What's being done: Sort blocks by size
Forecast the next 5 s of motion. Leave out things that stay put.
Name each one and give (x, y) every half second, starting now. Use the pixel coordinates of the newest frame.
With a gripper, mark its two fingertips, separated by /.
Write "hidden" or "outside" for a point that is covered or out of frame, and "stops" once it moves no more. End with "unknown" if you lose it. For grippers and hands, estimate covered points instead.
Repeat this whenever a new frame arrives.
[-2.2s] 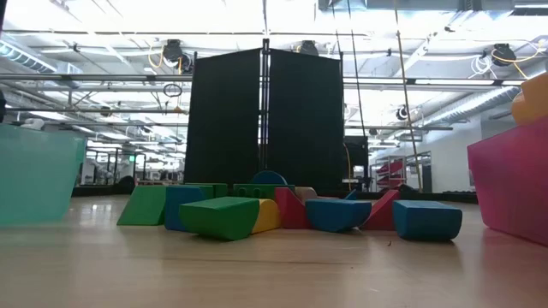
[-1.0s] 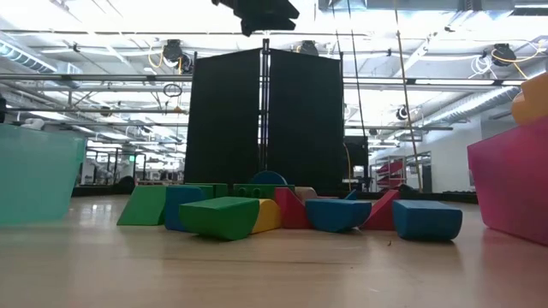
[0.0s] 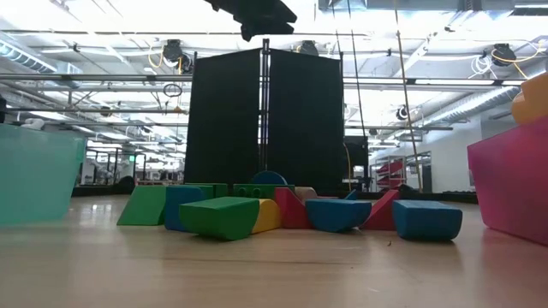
blue half-round block: (268, 181) (268, 181) (268, 181) (268, 181) (268, 181) (268, 181) (268, 181) (268, 181) (268, 181) (268, 181) (252, 164)
robot's left gripper: (295, 32)/(297, 21) (293, 35)/(296, 24) (287, 43)/(287, 32) (248, 69)/(245, 54) (227, 31)/(229, 9) outside outside outside outside stops
robot's right gripper: outside outside outside outside (467, 41)/(470, 63) (297, 54)/(304, 79) (263, 123)/(274, 138) (273, 165)/(282, 174) (261, 170)/(271, 177) (258, 184)/(267, 190) (260, 185)/(264, 188)

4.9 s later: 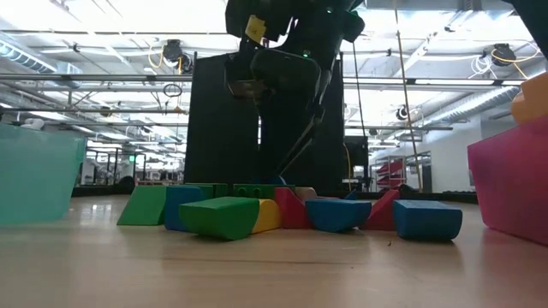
blue half-round block: (268, 181) (186, 97) (104, 12) (26, 28) hidden hidden hidden hidden hidden hidden hidden
green rectangular block: (207, 198) (207, 198) (207, 198) (207, 198) (207, 198) (207, 198) (208, 198) (212, 198) (219, 199) stops
yellow half-round block: (259, 216) (259, 216) (259, 216) (259, 216) (259, 216) (259, 216) (259, 216) (263, 216) (282, 220) stops
robot's right gripper: (260, 185)/(264, 188) (246, 148)/(251, 153) (102, 4)/(113, 22) outside/(2, 18) outside/(26, 52) (211, 132)/(228, 153) (183, 176)/(209, 187) (184, 201)/(206, 207) (196, 202)/(196, 202) (204, 161)/(206, 162) (193, 159)/(232, 170)

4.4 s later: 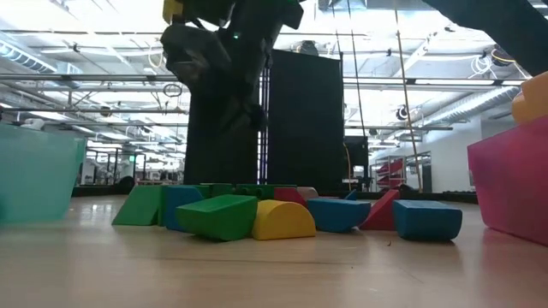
green rectangular block: (219, 199) (222, 199) (224, 199) (212, 188) (141, 133) (71, 77) hidden hidden hidden hidden hidden
green block with holes: (266, 198) (267, 198) (268, 198) (270, 198) (277, 198) (285, 198) stops
natural wood block: (304, 200) (304, 200) (304, 200) (305, 200) (310, 200) (316, 200) stops
robot's right gripper: (194, 160)/(194, 160) (197, 153)/(230, 168) (183, 182)/(222, 190) (209, 205)/(231, 206) (222, 208)/(231, 208) (42, 33)/(55, 46) outside (41, 47)/(71, 85) (155, 144)/(176, 156) (168, 216)/(188, 212) (187, 225)/(196, 222)

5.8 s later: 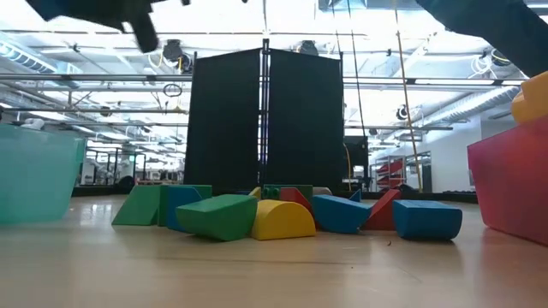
small blue block: (243, 202) (243, 202) (243, 202) hidden hidden hidden hidden hidden (7, 17) hidden hidden
robot's right gripper: outside/(39, 16) outside (126, 101)/(154, 122) (246, 186)/(256, 185) (238, 223)/(252, 219) (250, 225)/(255, 223) (142, 107)/(153, 115) outside outside (131, 102)/(155, 128) (253, 180)/(260, 182)

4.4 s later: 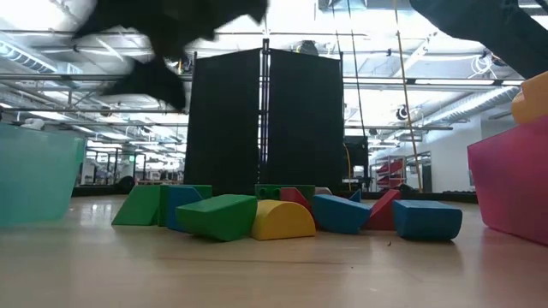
green triangular block: (140, 207) (140, 207) (140, 207) (140, 207) (140, 207) (140, 207) (140, 207) (140, 207) (141, 207) (146, 207) (122, 213)
green block with holes: (285, 198) (285, 198) (269, 186) (259, 198) stops
robot's right gripper: (36, 45)/(70, 91) (260, 169)/(268, 172) (266, 224)/(273, 220) (262, 225)/(265, 222) (137, 108)/(148, 116) outside outside (162, 115)/(191, 140) (116, 191)/(156, 196) (130, 250)/(164, 240) (157, 238)/(158, 238)

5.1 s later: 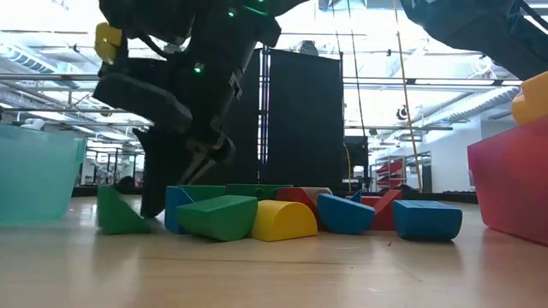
green triangular block: (117, 215) (113, 216) (109, 217) (105, 218) (112, 217) (136, 102) hidden (2, 67) hidden hidden hidden
robot's right gripper: (157, 225)/(157, 225) (148, 102)/(156, 111) (83, 107)/(116, 142) (62, 206)/(105, 213) (104, 250)/(116, 242) (129, 161)/(139, 162) outside outside (200, 101)/(219, 112) (302, 134)/(311, 131) (316, 167)/(340, 172)

